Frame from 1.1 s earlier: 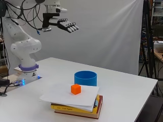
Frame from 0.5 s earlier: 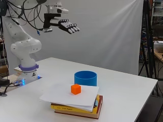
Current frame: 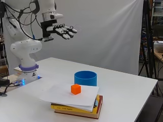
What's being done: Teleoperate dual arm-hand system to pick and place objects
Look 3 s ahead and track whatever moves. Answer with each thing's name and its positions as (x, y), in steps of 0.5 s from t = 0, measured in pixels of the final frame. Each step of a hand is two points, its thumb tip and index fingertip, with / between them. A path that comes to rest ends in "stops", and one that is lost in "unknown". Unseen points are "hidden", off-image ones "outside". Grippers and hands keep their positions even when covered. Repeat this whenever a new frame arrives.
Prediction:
orange cube: (76, 89) (76, 89) (76, 89) (73, 79) (74, 74) (77, 76) (81, 79)
five-fingered robot hand: (71, 29)/(77, 32) (80, 57)/(91, 63) (78, 80)/(89, 83) (72, 78)/(79, 80) (74, 71)/(81, 73) (80, 70)/(88, 71) (87, 69)/(96, 69)

